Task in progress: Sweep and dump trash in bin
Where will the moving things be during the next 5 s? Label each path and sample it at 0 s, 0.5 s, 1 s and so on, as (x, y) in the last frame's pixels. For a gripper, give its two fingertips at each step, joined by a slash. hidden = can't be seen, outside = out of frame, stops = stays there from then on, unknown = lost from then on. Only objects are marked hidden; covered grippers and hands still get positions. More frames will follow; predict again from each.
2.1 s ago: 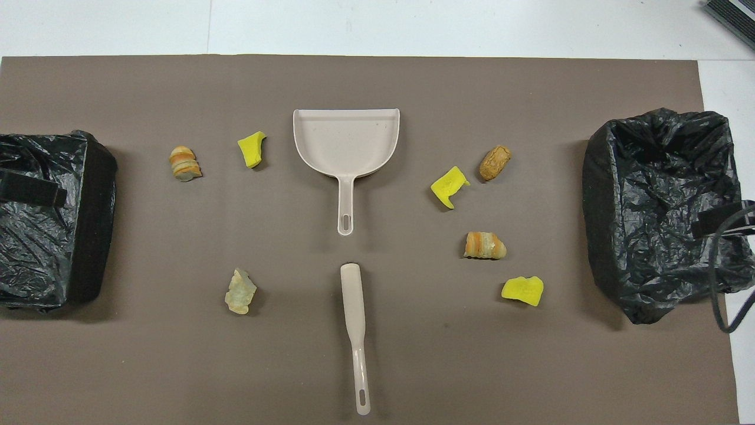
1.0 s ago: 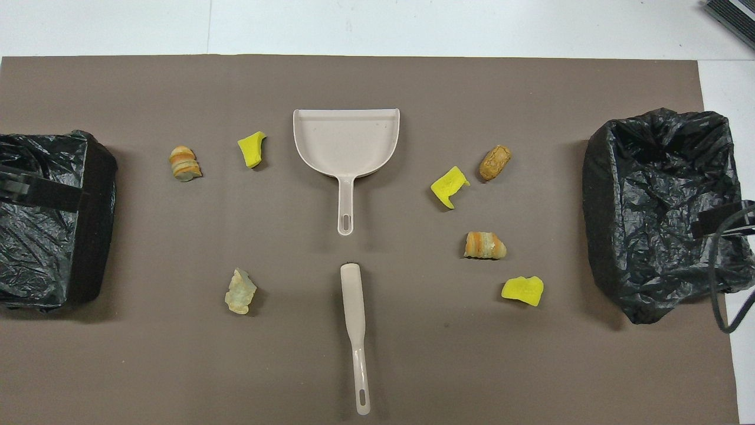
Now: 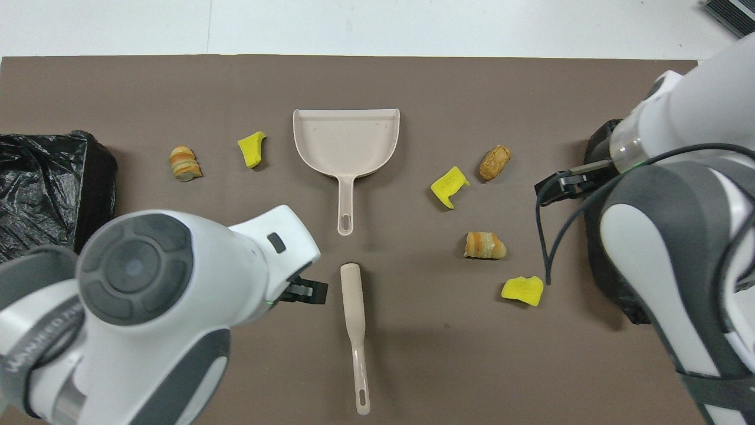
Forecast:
beige dustpan: (346, 151) (346, 151) (346, 151) (346, 151) (346, 151) (349, 148) (353, 143) (357, 139) (358, 141) (355, 138) (360, 142)
beige hand brush: (355, 333) (355, 333) (355, 333) (356, 333) (349, 333) (290, 322) (247, 323) (234, 341) (248, 340) (239, 294) (231, 243)
croissant piece with pale underside: hidden (241, 292) (241, 292) (241, 292) (241, 292) (241, 292) (241, 291) (241, 290) (241, 287) (245, 259) hidden
robot's left gripper: (304, 286)/(246, 276) (366, 346)/(315, 338) (386, 378)/(341, 371) (370, 374)/(354, 372) (353, 377)/(340, 375) (300, 366)/(285, 366) (247, 352)/(233, 358) (261, 367)/(250, 377) (292, 356)/(284, 368) (288, 297)/(284, 309) (281, 238)/(279, 251)
robot's right gripper: (599, 188)/(545, 199) (498, 173)/(449, 183) (414, 172)/(368, 178) (379, 182)/(338, 188) (361, 194)/(332, 199) (357, 194)/(342, 196) (374, 174)/(359, 175) (372, 184)/(357, 186) (376, 193)/(361, 195) (381, 194)/(367, 197) (417, 182)/(405, 192)

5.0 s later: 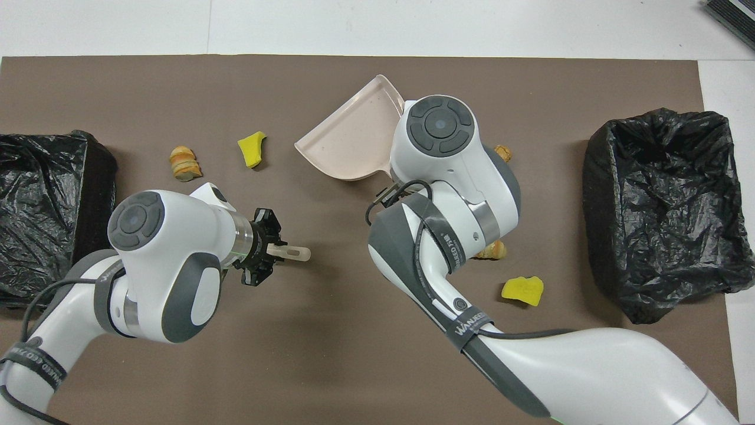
beige dustpan: (360, 139) (363, 179) (370, 201) (370, 201) (367, 199) (365, 197) (365, 196) (365, 194) (365, 195) (368, 199) (367, 201)
beige hand brush: (231, 246) (225, 202) (199, 193) (199, 230) (236, 231) (289, 237) (331, 242) (299, 220) (244, 181) (209, 151) (219, 156)
small striped croissant piece: (185, 163) hidden (185, 163) (191, 167) (230, 166) (286, 170) (315, 177) (309, 179) stops
croissant piece with pale underside: hidden hidden (249, 217) (249, 217) (268, 218) (307, 222) (357, 220) (359, 218) (360, 220) stops
small yellow sponge scrap: (251, 149) (251, 149) (251, 149) (251, 149) (258, 146) (275, 141) (275, 141) (275, 141) (275, 141) (275, 141) (286, 145)
robot's left gripper: (282, 242)/(280, 255) (277, 210)/(272, 222) (226, 224)/(216, 232) (216, 263)/(204, 268) (249, 272)/(236, 274) (299, 274)/(287, 275) (342, 282)/(329, 283) (306, 261)/(293, 262) (236, 221)/(223, 219) (192, 187)/(180, 182) (197, 196)/(186, 191)
robot's right gripper: (414, 182)/(402, 192) (429, 194)/(423, 208) (434, 204)/(430, 219) (433, 201)/(431, 216) (431, 199)/(429, 213) (428, 196)/(426, 210) (428, 195)/(425, 209) (430, 194)/(427, 208) (431, 193)/(428, 208) (435, 201)/(433, 216) (435, 203)/(432, 217)

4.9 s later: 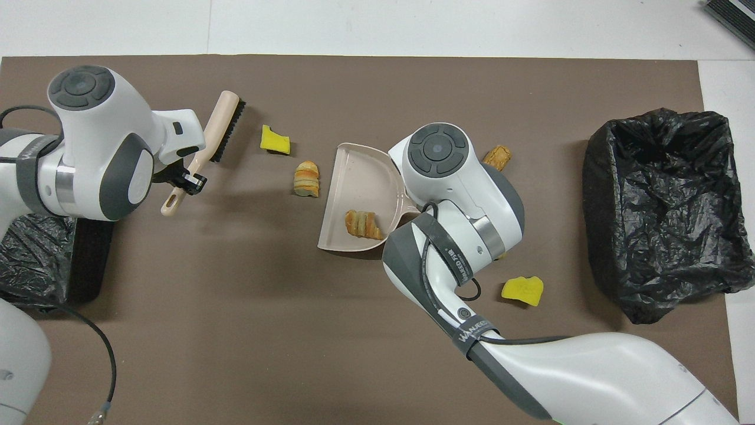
beige dustpan: (368, 201) (363, 201) (363, 200) (381, 180) (419, 166) (505, 159) (624, 169) (729, 216) (739, 213) (745, 212) (718, 201)
beige hand brush: (206, 149) (258, 181) (307, 206) (311, 210) (322, 229) (340, 300) (353, 351) stops
small striped croissant piece: (307, 179) (313, 196) (335, 207) (362, 184) (402, 167) (483, 162) (594, 173) (703, 214) (677, 213) (669, 214) hidden
croissant piece with pale underside: (363, 224) (358, 225) (361, 224) (389, 199) (432, 184) (515, 178) (630, 188) (741, 225) (709, 219) (687, 238) hidden
small yellow sponge scrap: (275, 141) (320, 161) (363, 176) (384, 154) (421, 139) (502, 131) (613, 139) (724, 182) (707, 181) (697, 183) hidden
robot's left gripper: (192, 189)/(181, 184) (236, 222)/(226, 216) (296, 245)/(285, 240) (305, 246)/(293, 242) (333, 266)/(320, 268) (350, 339)/(337, 340) (361, 391)/(348, 392) (363, 396)/(350, 397) (363, 396)/(350, 397) (378, 360)/(332, 361) (299, 240)/(244, 236)
robot's right gripper: (435, 202)/(432, 217) (427, 205)/(425, 219) (428, 204)/(425, 219) (447, 188)/(443, 202) (499, 166)/(497, 182) (580, 154)/(579, 170) (715, 164)/(716, 181) outside outside outside outside

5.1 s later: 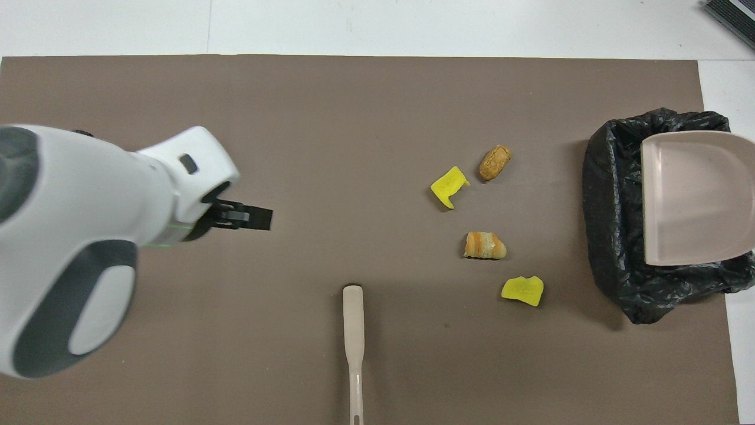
beige dustpan: (708, 197) (609, 160) (537, 161) (455, 156) (390, 163) (363, 163) stops
robot's left gripper: (257, 217)/(199, 210) (117, 200)/(46, 188) (79, 192)/(6, 182) (61, 188)/outside (59, 193)/outside (57, 197)/outside (62, 183)/outside (205, 156)/(143, 143) (317, 163)/(266, 153) (369, 192)/(324, 185) (380, 216)/(342, 212)
robot's right gripper: outside (708, 173)/(702, 191) (609, 201)/(598, 214) (500, 213)/(485, 220) (409, 220)/(394, 221) (378, 214)/(351, 213) (397, 234)/(350, 235) (392, 320)/(343, 322) (383, 384)/(335, 386) (377, 390)/(344, 392) (369, 390)/(351, 390)

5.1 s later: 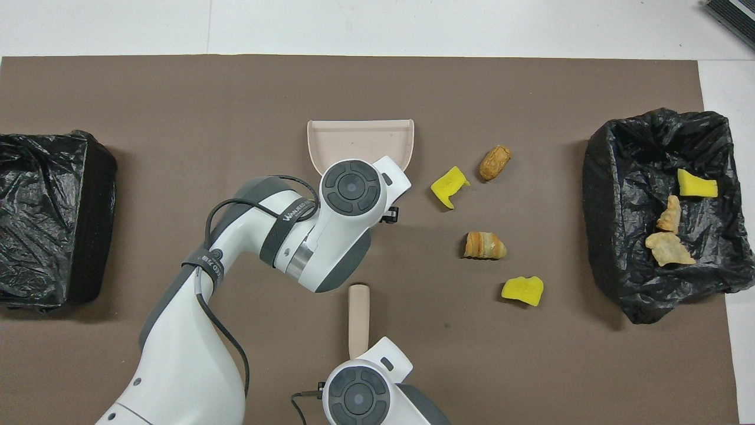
beige dustpan: (361, 163) (359, 154) (347, 147) (346, 164) (355, 189) (359, 209) (356, 215) (356, 215) (353, 211) (350, 210) (342, 208)
beige hand brush: (357, 353) (395, 333) hidden (534, 335) (524, 310) (503, 263) (456, 243) (404, 232) (445, 221) (527, 198) (545, 191)
notched yellow sponge scrap: (448, 187) (448, 187) (448, 187) (448, 187) (448, 187) (448, 186) (443, 177) (401, 160) stops
striped croissant piece: (485, 246) (485, 246) (485, 246) (485, 246) (485, 246) (461, 230) (419, 217) (346, 206) (340, 202) (334, 202) (325, 200)
rounded yellow sponge scrap: (523, 289) (523, 289) hidden (523, 289) (509, 274) (486, 240) (441, 216) (334, 209) (329, 207) (324, 207) (316, 202)
robot's left gripper: (378, 216)/(343, 212) (360, 205)/(345, 203) (332, 198)/(318, 192) (309, 202)/(299, 191) (303, 208)/(299, 194) (301, 221)/(299, 207) (300, 227)/(300, 213) (298, 233)/(297, 219) (298, 236)/(294, 222) (297, 237)/(292, 224) (284, 233)/(280, 219)
robot's right gripper: (366, 388)/(351, 388) (397, 367)/(384, 364) (474, 359)/(461, 353) (525, 364)/(512, 356) (515, 349)/(504, 342) (492, 293)/(481, 287) (455, 271)/(443, 268) (407, 262)/(395, 261) (448, 255)/(436, 254) (531, 225)/(518, 226) (564, 216)/(551, 219)

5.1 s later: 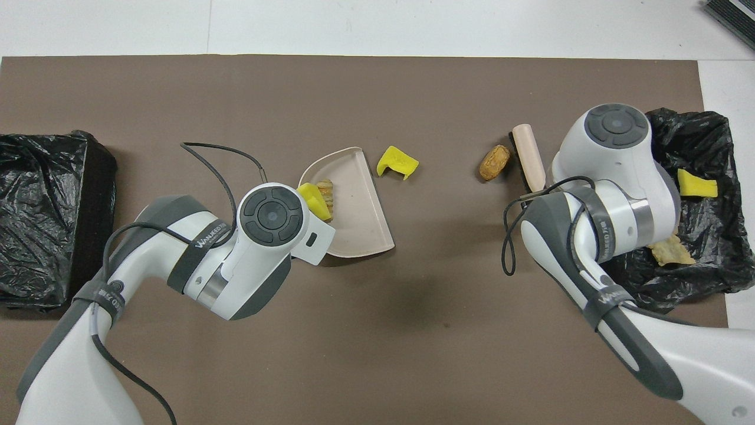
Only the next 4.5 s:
beige dustpan: (340, 207) (323, 191) (322, 191) (318, 192) (301, 195) (224, 184) (87, 180) (23, 195) hidden hidden
beige hand brush: (543, 191) (475, 184) (413, 188) (371, 199) (394, 210) hidden (360, 302) (354, 310) (352, 315) (353, 316)
notched yellow sponge scrap: (398, 162) (396, 162) (370, 158) (336, 164) (318, 168) (247, 156) (112, 150) hidden hidden (20, 189)
brown nugget: (494, 162) (428, 170) (385, 181) (351, 205) (322, 217) (245, 209) (117, 208) (30, 227) hidden (47, 249)
striped croissant piece: (322, 198) (305, 183) (304, 184) (304, 185) (289, 184) (216, 171) (80, 172) hidden hidden (8, 224)
rounded yellow sponge scrap: (314, 201) (294, 187) (295, 187) (294, 188) (276, 185) (196, 170) (52, 172) hidden hidden (12, 272)
robot's left gripper: (281, 230)/(277, 216) (264, 217)/(259, 203) (263, 216)/(259, 203) (262, 215)/(258, 201) (246, 209)/(245, 195) (163, 186)/(164, 171) (6, 201)/(2, 183) outside outside outside
robot's right gripper: (551, 213)/(539, 216) (486, 206)/(475, 209) (427, 212)/(417, 214) (375, 225)/(364, 227) (413, 238)/(401, 240) (415, 254)/(402, 255) (369, 321)/(357, 321) (361, 345)/(348, 345) (361, 343)/(345, 344) (381, 323)/(333, 322)

